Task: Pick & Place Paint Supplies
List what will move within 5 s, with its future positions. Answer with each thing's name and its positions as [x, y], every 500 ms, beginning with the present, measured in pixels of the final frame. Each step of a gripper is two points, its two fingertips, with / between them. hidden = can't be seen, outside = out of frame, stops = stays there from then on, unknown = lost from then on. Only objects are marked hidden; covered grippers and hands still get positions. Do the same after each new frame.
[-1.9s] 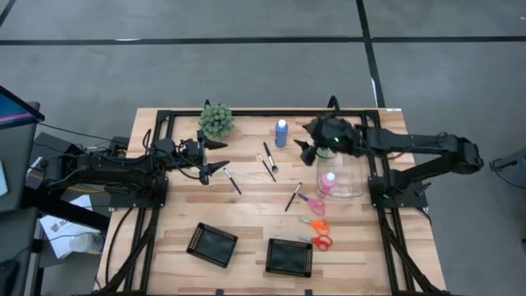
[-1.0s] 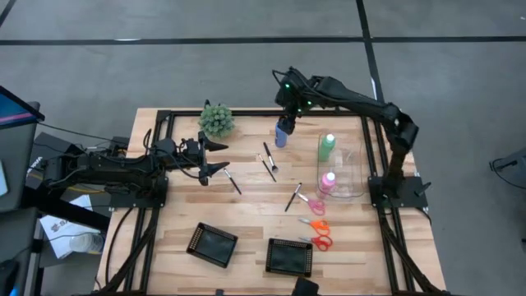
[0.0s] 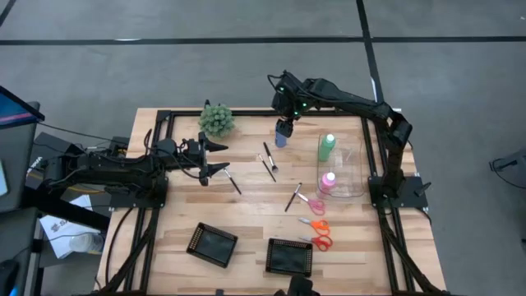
blue paint bottle: [281, 134] [281, 134] [281, 135] [280, 136] [284, 140] [304, 145] [325, 145] [332, 151] [327, 160] [324, 165] [325, 166]
robot's right gripper: [278, 127]/[283, 116] [279, 130]/[283, 119] [279, 129]/[281, 124] [278, 132]/[280, 127] [282, 137]/[284, 132] [305, 141]/[307, 135] [335, 140]/[338, 135] [332, 150]/[335, 144] [325, 159]/[328, 154] [323, 166]/[325, 160] [325, 167]/[327, 161]

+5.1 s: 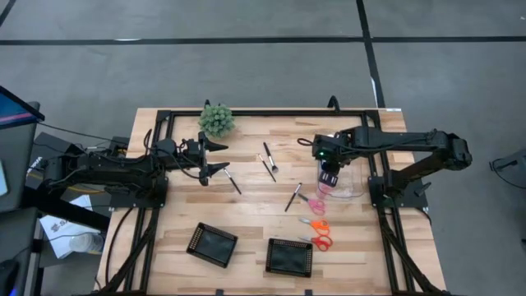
blue paint bottle: [325, 166] [325, 165] [330, 162] [337, 169] stops
robot's right gripper: [325, 167]/[327, 161] [324, 164]/[326, 159] [331, 159]/[333, 154] [337, 165]/[340, 161] [338, 167]/[340, 163] [337, 167]/[341, 162] [336, 168]/[341, 161] [330, 156]/[336, 146] [311, 177]/[314, 166] [311, 220]/[314, 208] [319, 244]/[322, 233]

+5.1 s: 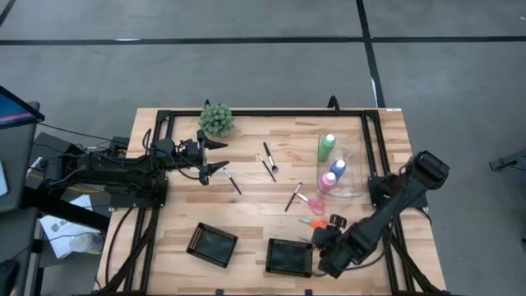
red scissors: [318, 242] [318, 242] [319, 243] [320, 242] [314, 243] [290, 251] [291, 257] stops
robot's right gripper: [319, 248]/[322, 238] [321, 253]/[323, 244] [322, 254]/[323, 249] [322, 253]/[322, 253] [320, 256]/[320, 256] [296, 265]/[296, 265] [297, 268]/[297, 267] [295, 268]/[295, 262] [301, 246]/[304, 234] [318, 238]/[322, 225] [316, 239]/[319, 226]

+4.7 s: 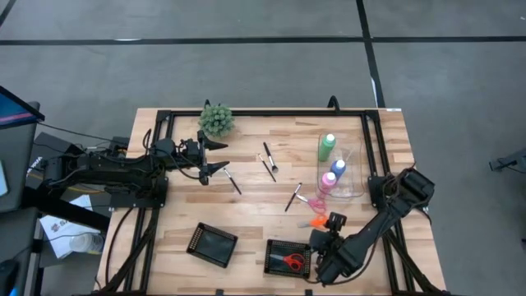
orange scissors: [316, 223] [316, 223] [316, 223] [316, 223] [316, 223] [316, 223] [316, 223] [316, 224] [314, 227] [306, 234] [298, 242]
robot's right gripper: [319, 237]/[324, 224] [315, 247]/[318, 233] [310, 253]/[312, 240] [287, 265]/[284, 250] [300, 246]/[299, 237] [318, 235]/[319, 228] [322, 231]/[323, 224] [323, 235]/[323, 228] [321, 239]/[321, 238] [320, 242]/[320, 242] [308, 252]/[308, 252]

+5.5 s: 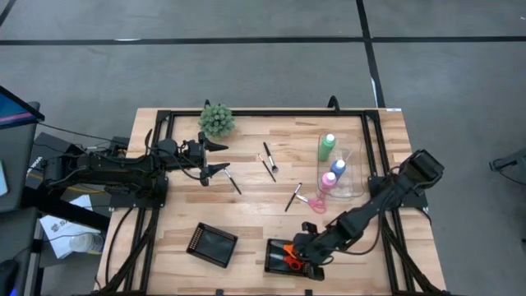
robot's right gripper: [297, 259]/[297, 259] [295, 264]/[295, 260] [274, 260]/[273, 253] [275, 249]/[274, 242] [295, 242]/[295, 235] [310, 233]/[313, 220] [318, 225]/[321, 213] [318, 224]/[321, 212] [320, 219]/[323, 208] [317, 224]/[319, 213] [315, 215]/[315, 215]

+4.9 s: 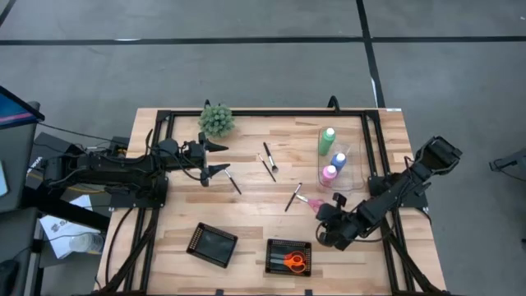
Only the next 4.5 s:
pink scissors: [313, 204] [315, 203] [316, 227] [317, 241] [319, 239] [319, 238] [322, 234] [315, 235] [285, 250] [288, 253]
robot's right gripper: [316, 217]/[316, 216] [316, 210]/[316, 210] [318, 228]/[318, 228] [319, 241]/[319, 239] [322, 249]/[323, 238] [325, 246]/[325, 244] [328, 241]/[328, 241] [321, 241]/[321, 241] [293, 258]/[293, 258] [293, 259]/[293, 256]

